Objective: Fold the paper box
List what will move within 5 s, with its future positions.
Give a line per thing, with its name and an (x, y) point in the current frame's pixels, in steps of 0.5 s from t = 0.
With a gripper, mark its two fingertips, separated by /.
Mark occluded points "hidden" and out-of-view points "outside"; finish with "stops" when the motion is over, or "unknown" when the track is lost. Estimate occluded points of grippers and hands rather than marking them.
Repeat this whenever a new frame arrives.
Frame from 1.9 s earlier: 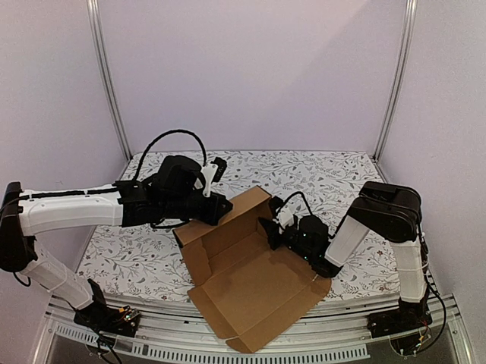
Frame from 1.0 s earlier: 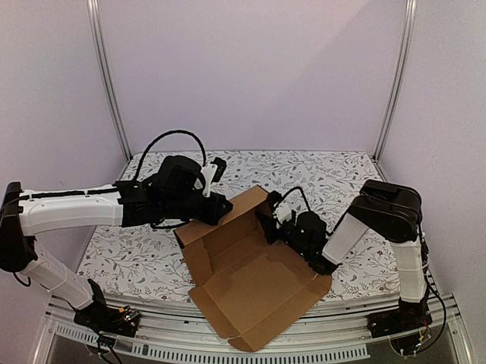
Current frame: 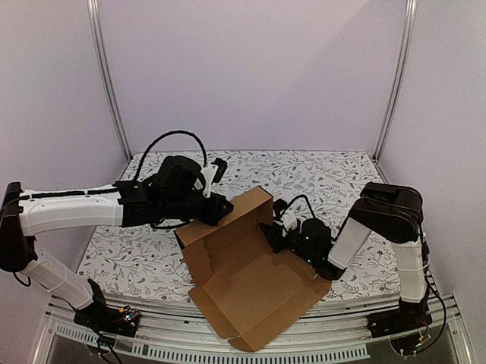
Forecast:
robot's left gripper: (231, 208)/(231, 208) (230, 208)/(231, 208) (230, 208)/(231, 208) (230, 208)/(230, 208) (229, 207)/(230, 207) (229, 207)/(230, 207) (229, 208)/(229, 208) (228, 208)/(229, 208) (192, 190)/(208, 193) (177, 235)/(196, 236) (174, 243)/(194, 245)
robot's right gripper: (261, 223)/(269, 217) (261, 219)/(261, 219) (261, 219)/(262, 219) (258, 223)/(268, 218) (264, 228)/(285, 214) (262, 213)/(284, 190) (254, 186)/(278, 165) (251, 196)/(273, 181) stops

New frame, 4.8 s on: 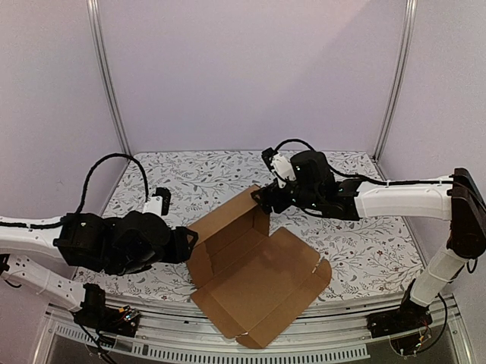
brown cardboard box: (254, 266) (256, 266) (257, 266) (259, 266) (261, 264) (262, 261) (263, 265) (256, 281) (256, 287) stops
robot's left gripper: (178, 238)/(197, 238) (168, 250)/(190, 252) (186, 261)/(203, 263) (188, 264)/(208, 268) (187, 248)/(207, 250) (196, 236)/(208, 237) (206, 228)/(209, 229) (232, 227)/(233, 228) (246, 230)/(247, 231) (246, 231)/(249, 234) (244, 232)/(252, 238)
robot's right gripper: (254, 194)/(275, 182) (255, 194)/(277, 182) (256, 194)/(278, 182) (258, 194)/(280, 182) (261, 196)/(283, 185) (264, 200)/(285, 190) (274, 200)/(297, 189) (289, 196)/(315, 178) (275, 214)/(294, 198) (271, 221)/(288, 207) (270, 221)/(287, 208)

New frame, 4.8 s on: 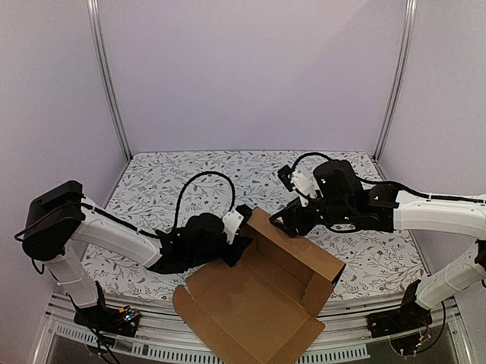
brown cardboard box: (258, 288) (260, 287) (260, 285) (257, 277) (251, 267) (249, 265) (250, 263) (253, 262) (254, 262) (256, 263) (262, 268)
robot's left gripper: (243, 232)/(251, 239) (250, 234)/(251, 234) (249, 233)/(249, 233) (227, 226)/(228, 226) (208, 226)/(209, 226) (204, 226)/(205, 227) (202, 227)/(203, 227) (202, 229)/(203, 229) (202, 230)/(203, 230) (197, 231)/(208, 232) (185, 227)/(214, 232)
robot's right gripper: (270, 221)/(287, 208) (270, 221)/(287, 209) (270, 222)/(289, 208) (284, 207)/(310, 188) (304, 226)/(331, 209) (294, 224)/(321, 210) (282, 225)/(307, 214) (286, 217)/(292, 216) (291, 215)/(291, 214) stops

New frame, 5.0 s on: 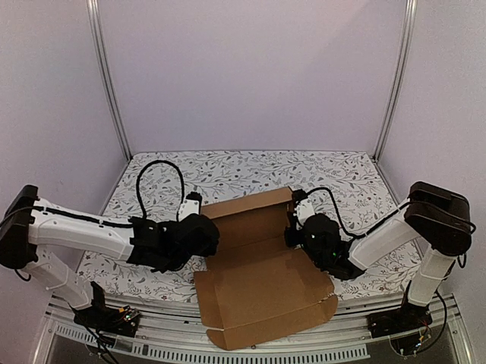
brown cardboard box: (261, 268) (268, 265) (297, 256) (327, 264) (317, 268) (310, 268) (307, 266) stops
robot's left gripper: (185, 227)/(214, 232) (173, 227)/(200, 235) (164, 221)/(189, 231) (179, 227)/(204, 238) (215, 242)/(236, 252) (238, 256)/(256, 264) (246, 261)/(260, 267) (248, 264)/(258, 267) (259, 249)/(269, 253) (249, 259)/(260, 262) (249, 259)/(260, 262)
robot's right gripper: (289, 213)/(289, 213) (282, 200)/(283, 200) (271, 189)/(271, 188) (285, 225)/(285, 225) (284, 241)/(284, 240) (283, 247)/(283, 246) (280, 248)/(281, 246) (276, 248)/(278, 234) (281, 236)/(287, 208) (304, 168)/(325, 136) (358, 144)/(390, 121)

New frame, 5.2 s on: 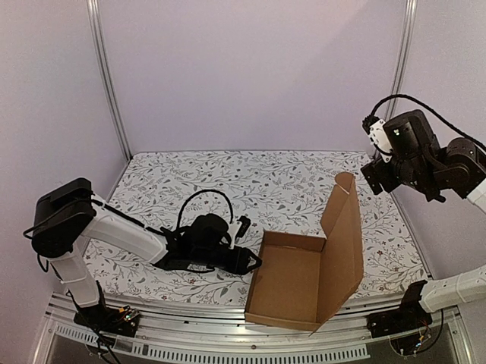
brown cardboard box: (307, 265) (301, 264) (290, 263) (273, 260) (258, 258) (251, 256) (251, 256) (251, 256) (250, 254) (248, 252) (242, 242)
robot's left gripper: (249, 259)/(260, 262) (249, 259)/(260, 262) (247, 260)/(258, 262) (234, 263)/(246, 265) (218, 260)/(233, 261) (190, 252)/(207, 252) (173, 248)/(192, 249) (182, 238)/(187, 237) (200, 234)/(200, 234) (201, 235)/(201, 235) (196, 237)/(196, 237)
robot's right gripper: (367, 170)/(398, 148) (358, 215)/(388, 198) (323, 230)/(352, 221) (278, 224)/(304, 219) (234, 211)/(258, 209) (244, 204)/(269, 197) (286, 217)/(313, 207) (310, 258)/(336, 251) (312, 277)/(337, 275) (303, 270)/(328, 271) (298, 248)/(325, 249)

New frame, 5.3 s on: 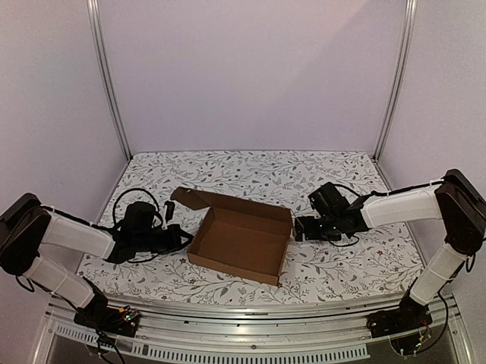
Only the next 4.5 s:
robot's left gripper: (193, 238)/(194, 238) (186, 237)/(187, 236) (166, 234)/(181, 232) (161, 226)/(180, 227) (163, 219)/(181, 221) (166, 213)/(185, 215) stops
robot's right gripper: (294, 232)/(322, 232) (302, 213)/(330, 210) (311, 197)/(339, 192) (313, 216)/(336, 206) (304, 247)/(324, 229) (296, 233)/(314, 208) (298, 225)/(305, 215) (303, 224)/(306, 219) (304, 218)/(304, 218) (306, 216)/(306, 216)

